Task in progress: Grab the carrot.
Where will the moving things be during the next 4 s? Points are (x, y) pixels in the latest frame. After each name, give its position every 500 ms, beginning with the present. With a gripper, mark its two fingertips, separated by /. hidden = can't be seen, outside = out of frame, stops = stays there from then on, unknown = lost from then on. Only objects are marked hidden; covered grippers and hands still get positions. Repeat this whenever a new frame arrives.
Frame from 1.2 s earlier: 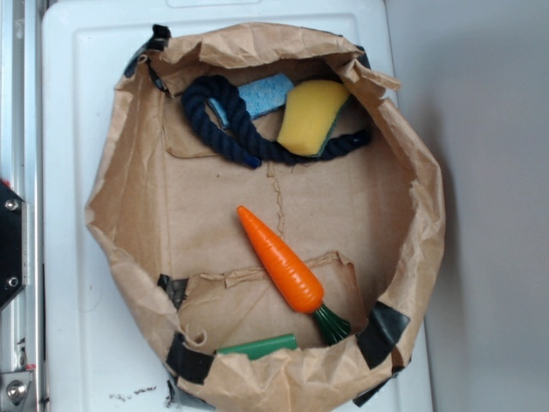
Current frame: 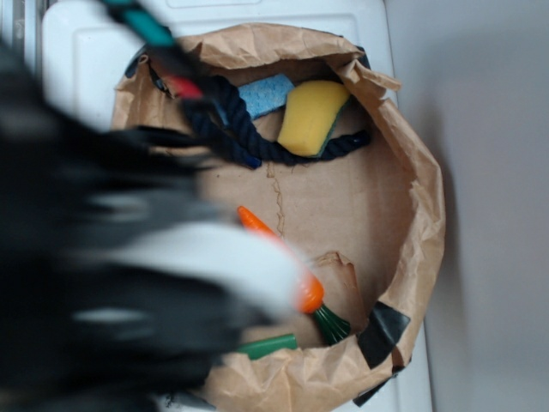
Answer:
orange toy carrot: (292, 275) hidden hidden (292, 275) (291, 282) (291, 292) (290, 301) hidden hidden
black robot gripper: (142, 227)/(142, 330) (259, 201)/(254, 304) (328, 182)/(317, 281) (323, 177)/(307, 265) (308, 202)/(292, 275) (292, 234)/(277, 292) (275, 266)/(262, 309) (274, 270)/(262, 306) (279, 262)/(268, 296)

